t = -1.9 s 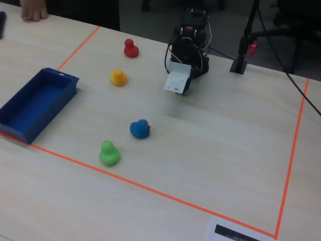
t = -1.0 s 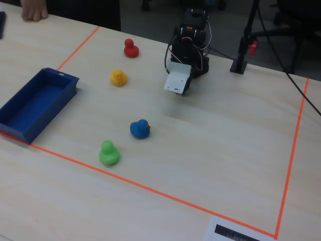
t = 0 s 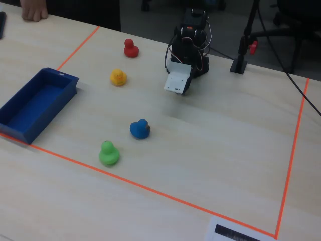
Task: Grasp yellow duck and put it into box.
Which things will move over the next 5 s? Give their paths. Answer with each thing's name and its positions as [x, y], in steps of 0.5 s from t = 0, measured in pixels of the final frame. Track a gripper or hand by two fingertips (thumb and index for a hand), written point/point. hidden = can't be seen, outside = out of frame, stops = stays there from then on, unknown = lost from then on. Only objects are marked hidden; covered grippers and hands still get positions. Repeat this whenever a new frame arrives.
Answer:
gripper: [178, 95]/[179, 95] [178, 95]/[179, 95] [178, 95]/[179, 95] [177, 95]/[177, 95] [142, 80]/[146, 82] [109, 49]/[108, 55] [122, 60]/[123, 72] [118, 66]/[120, 79] [112, 69]/[114, 82] [118, 71]/[121, 84] [119, 72]/[121, 85]

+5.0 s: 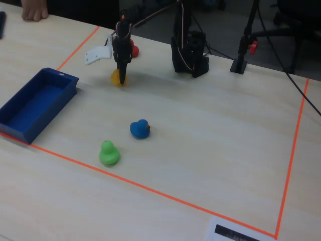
yellow rubber duck: [119, 78] [114, 76] [112, 71] [84, 57] [47, 74] [39, 81] [37, 84] [46, 94] [47, 98] stops
human hand on the right: outside outside outside outside [308, 111]/[314, 117] [303, 112]/[309, 118] [297, 112]/[302, 119] [313, 105]/[316, 111] outside outside outside
gripper: [119, 72]/[121, 85] [114, 73]/[115, 81] [112, 69]/[112, 71] [87, 53]/[85, 54] [43, 72]/[41, 73] [31, 78]/[30, 79] [36, 80]/[30, 84] [41, 79]/[30, 84] [46, 54]/[34, 54] [133, 60]/[138, 61] [177, 92]/[177, 92]

